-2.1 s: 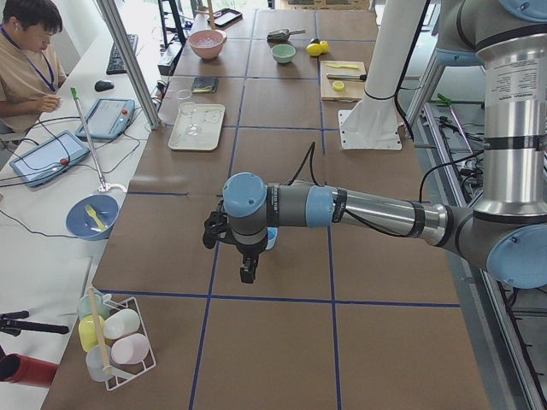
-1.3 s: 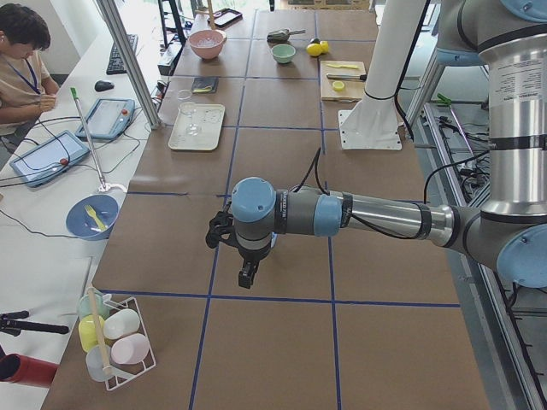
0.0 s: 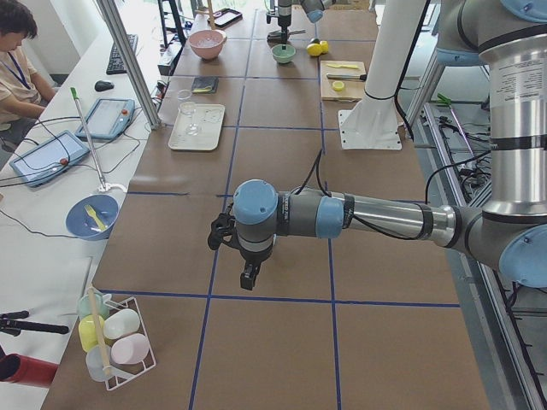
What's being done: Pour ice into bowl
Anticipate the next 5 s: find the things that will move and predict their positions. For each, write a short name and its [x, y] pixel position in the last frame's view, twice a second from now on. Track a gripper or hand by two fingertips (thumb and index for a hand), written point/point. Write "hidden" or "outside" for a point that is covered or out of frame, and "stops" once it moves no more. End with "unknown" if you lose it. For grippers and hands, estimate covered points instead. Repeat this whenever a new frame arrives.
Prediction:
green bowl: [283, 54] [283, 55] [282, 56] [282, 67] [283, 88] [284, 109] [282, 133] [281, 144] stops
robot's left gripper: [251, 283]/[262, 254] [251, 284]/[262, 254] [251, 283]/[262, 254] [251, 284]/[262, 254] [251, 284]/[262, 254] [249, 282]/[261, 253] [249, 282]/[262, 253] [245, 283]/[259, 256] [233, 274]/[251, 249] [233, 254]/[250, 232] [249, 237]/[262, 215]
robot's right gripper: [284, 50]/[284, 43] [285, 55]/[285, 49] [283, 57]/[283, 56] [282, 52]/[283, 52] [279, 60]/[279, 60] [288, 99]/[288, 99] [287, 138]/[288, 138] [287, 144]/[288, 144] [282, 136]/[288, 133] [276, 112]/[286, 109] [275, 110]/[285, 107]

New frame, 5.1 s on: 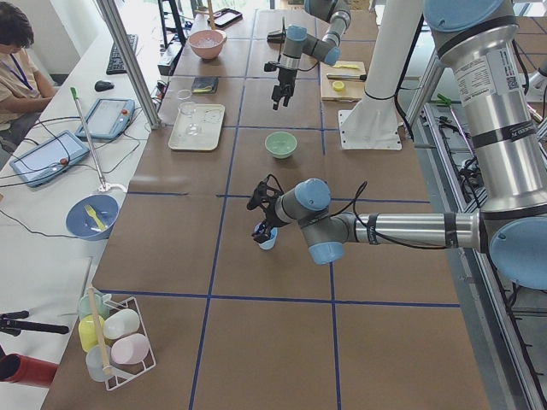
robot's left gripper: [254, 236]/[265, 214] [268, 245]/[273, 222] [276, 245]/[279, 222] [283, 249]/[285, 227] [281, 249]/[281, 227] [276, 246]/[277, 225] [274, 248]/[274, 227] [270, 250]/[269, 229] [266, 251]/[266, 230] [265, 250]/[264, 230] [262, 253]/[262, 234]

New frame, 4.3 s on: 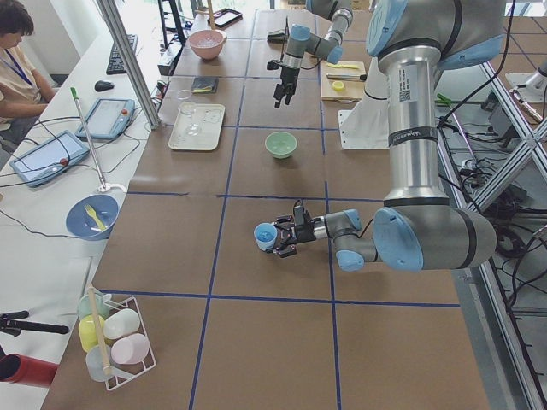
light blue cup: [265, 236] [263, 237] [262, 238] [264, 211] [268, 177] [271, 150] [275, 143] [275, 142] [275, 142] [275, 141] [275, 138]
robot's left gripper: [266, 250]/[265, 230] [263, 253]/[263, 233] [260, 251]/[259, 235] [251, 213]/[254, 200] [252, 175]/[258, 167] [264, 153]/[271, 151] [267, 143]/[274, 149] [268, 141]/[274, 153] [268, 138]/[273, 152] [267, 134]/[270, 149] [267, 131]/[269, 147]
robot's right gripper: [277, 109]/[286, 105] [277, 108]/[287, 105] [277, 108]/[287, 105] [277, 108]/[286, 105] [276, 104]/[285, 101] [273, 101]/[281, 97] [268, 97]/[276, 93] [265, 94]/[273, 90] [260, 89]/[270, 86] stops

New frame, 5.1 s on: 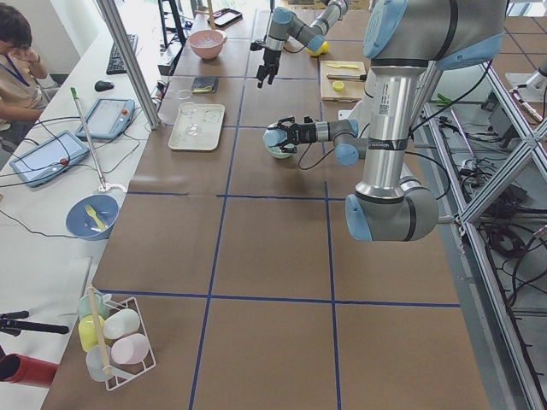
light blue cup: [274, 137] [274, 150] [274, 164] [274, 179] [270, 199] [267, 219] [265, 226] [264, 229] [265, 231] stops
robot's left gripper: [267, 130]/[269, 145] [268, 122]/[271, 136] [268, 148]/[275, 156] [269, 188]/[273, 184] [267, 208]/[267, 197] [263, 231]/[263, 216] [261, 237]/[262, 223] [260, 241]/[261, 227] stops

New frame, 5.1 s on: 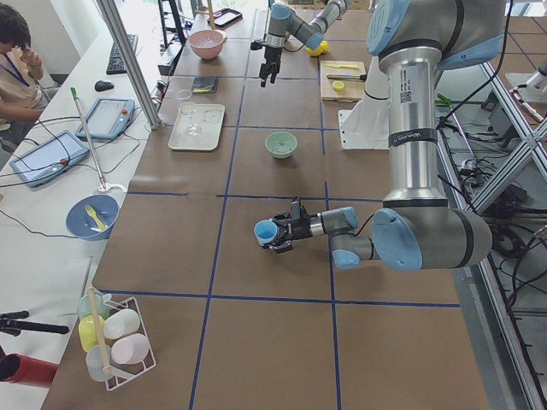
hand on the right: [22, 55]/[22, 49] [21, 54]/[20, 49] [19, 54]/[19, 49] [19, 54]/[18, 49] [21, 54]/[20, 49] [36, 59]/[42, 56] [51, 73]/[56, 74] [61, 82]/[65, 86] [60, 83]/[64, 87] [63, 80]/[66, 83] outside
robot's left gripper: [261, 245]/[262, 227] [263, 246]/[263, 226] [264, 243]/[266, 223] [265, 232]/[267, 212] [258, 222]/[262, 203] [239, 222]/[246, 205] [214, 232]/[226, 217] [198, 248]/[215, 232] [207, 276]/[224, 255] [220, 280]/[235, 256] [222, 280]/[236, 256]
robot's right gripper: [263, 88]/[272, 84] [263, 88]/[272, 84] [263, 87]/[272, 84] [263, 87]/[272, 84] [263, 87]/[272, 84] [266, 88]/[274, 85] [270, 92]/[277, 88] [279, 104]/[286, 100] [283, 122]/[289, 115] [281, 138]/[286, 129] [284, 145]/[288, 134]

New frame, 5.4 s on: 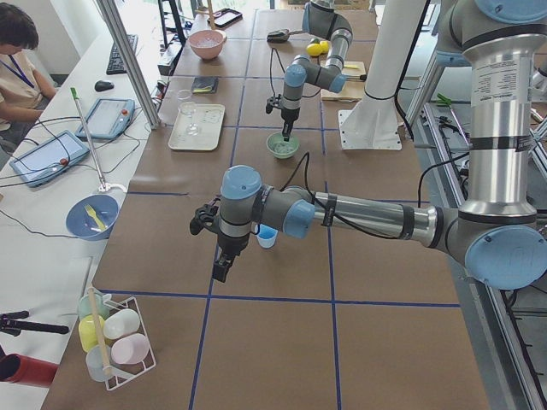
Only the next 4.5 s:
green bowl: [283, 145] [279, 117] [277, 92] [279, 74] [281, 57] stops
robot's left gripper: [222, 280]/[236, 256] [222, 280]/[236, 256] [222, 277]/[235, 253] [222, 276]/[234, 252] [221, 274]/[234, 250] [221, 273]/[234, 249] [221, 273]/[234, 249] [221, 273]/[234, 249] [223, 273]/[238, 249] [224, 291]/[239, 264]
robot's right gripper: [286, 142]/[287, 139] [282, 120]/[283, 119] [279, 89]/[279, 89] [281, 64]/[281, 63] [283, 56]/[283, 56] [284, 56]/[284, 56] [283, 57]/[284, 56] [280, 50]/[282, 46] [273, 37]/[274, 32] [268, 18]/[266, 11]

